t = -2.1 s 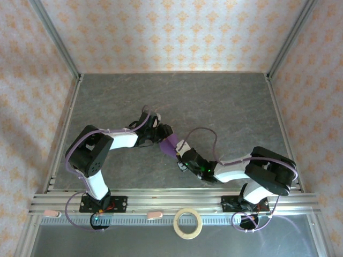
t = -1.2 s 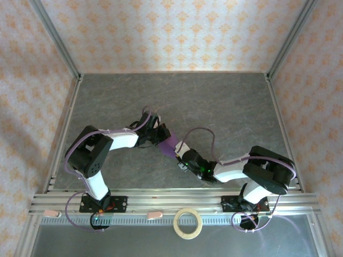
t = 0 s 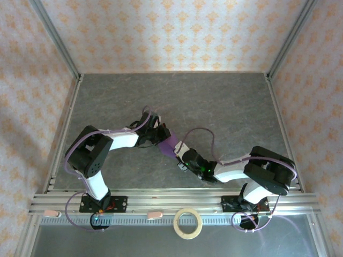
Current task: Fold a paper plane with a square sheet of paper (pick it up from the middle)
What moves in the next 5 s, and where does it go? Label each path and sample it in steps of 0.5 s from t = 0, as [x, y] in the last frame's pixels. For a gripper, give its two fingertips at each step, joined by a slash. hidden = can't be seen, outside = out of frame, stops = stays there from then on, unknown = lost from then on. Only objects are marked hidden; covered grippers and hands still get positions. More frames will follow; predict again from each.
robot's left gripper: [170, 135]/[170, 135] [170, 136]/[171, 135] [170, 136]/[170, 135] [170, 135]/[170, 135] [170, 135]/[170, 135] [164, 136]/[172, 132] [154, 131]/[162, 125] [155, 134]/[163, 127] [152, 133]/[162, 124] [159, 140]/[167, 133] [164, 137]/[165, 136]

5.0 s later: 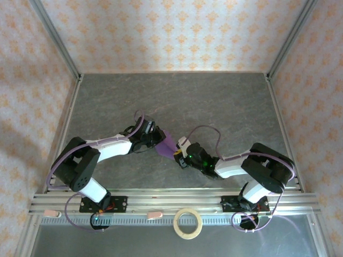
robot's left gripper: [164, 137]/[165, 136] [164, 137]/[164, 137] [164, 137]/[164, 136] [164, 137]/[164, 137] [164, 137]/[164, 137] [164, 137]/[164, 137] [164, 137]/[164, 136] [164, 137]/[164, 137] [163, 137]/[165, 135] [156, 138]/[164, 132] [153, 137]/[162, 131]

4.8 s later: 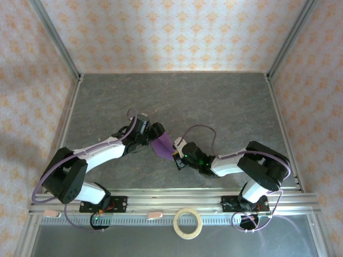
robot's left gripper: [154, 135]/[162, 129] [154, 136]/[162, 130] [155, 136]/[163, 130] [156, 136]/[164, 130] [157, 138]/[165, 132] [158, 138]/[165, 132] [158, 140]/[165, 134] [161, 137]/[163, 136] [162, 136]/[162, 136] [161, 137]/[163, 135] [147, 132]/[155, 125]

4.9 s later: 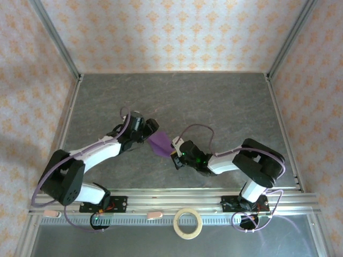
robot's left gripper: [148, 133]/[157, 126] [148, 135]/[155, 130] [152, 136]/[161, 129] [158, 133]/[166, 127] [161, 134]/[161, 134] [161, 134]/[161, 134] [162, 135]/[162, 135] [162, 135]/[162, 135] [156, 136]/[163, 131] [150, 132]/[155, 127] [161, 131]/[161, 130]
robot's right gripper: [172, 155]/[172, 155] [171, 152]/[171, 152] [172, 150]/[172, 150] [172, 149]/[172, 149] [173, 151]/[176, 148] [176, 149]/[178, 147] [175, 150]/[177, 148] [175, 150]/[177, 147] [173, 151]/[173, 151] [172, 150]/[172, 150] [172, 153]/[172, 153]

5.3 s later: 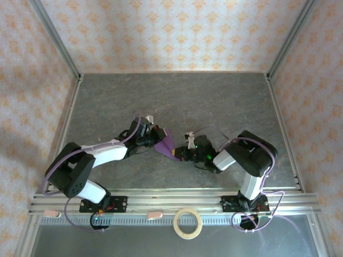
robot's left gripper: [166, 134]/[166, 134] [168, 139]/[168, 139] [168, 140]/[168, 140] [166, 137]/[167, 137] [167, 141]/[167, 141] stops
robot's right gripper: [173, 152]/[173, 152] [172, 153]/[173, 153] [172, 152]/[172, 152] [171, 152]/[171, 152] [171, 152]/[171, 152] [171, 152]/[171, 152] [171, 152]/[171, 152] [172, 153]/[173, 154] [173, 155]/[175, 156] [175, 157]/[176, 157] [178, 158]/[178, 158]

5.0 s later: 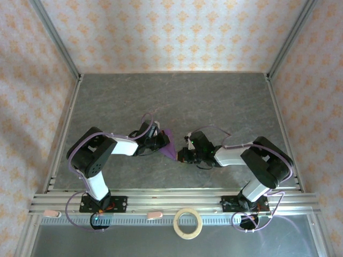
robot's left gripper: [169, 141]/[169, 141] [169, 141]/[169, 141] [169, 141]/[169, 141] [169, 141]/[169, 141] [169, 141]/[169, 141] [169, 141]/[170, 141] [169, 140]/[169, 140] [170, 137]/[170, 137] [169, 142]/[170, 142] [162, 131]/[162, 130] [161, 122]/[161, 122]
robot's right gripper: [178, 158]/[178, 158] [178, 154]/[180, 154] [168, 149]/[168, 149] [170, 154]/[170, 154] [177, 159]/[177, 159] [175, 154]/[175, 154] [170, 150]/[170, 150] [174, 152]/[174, 152] stops

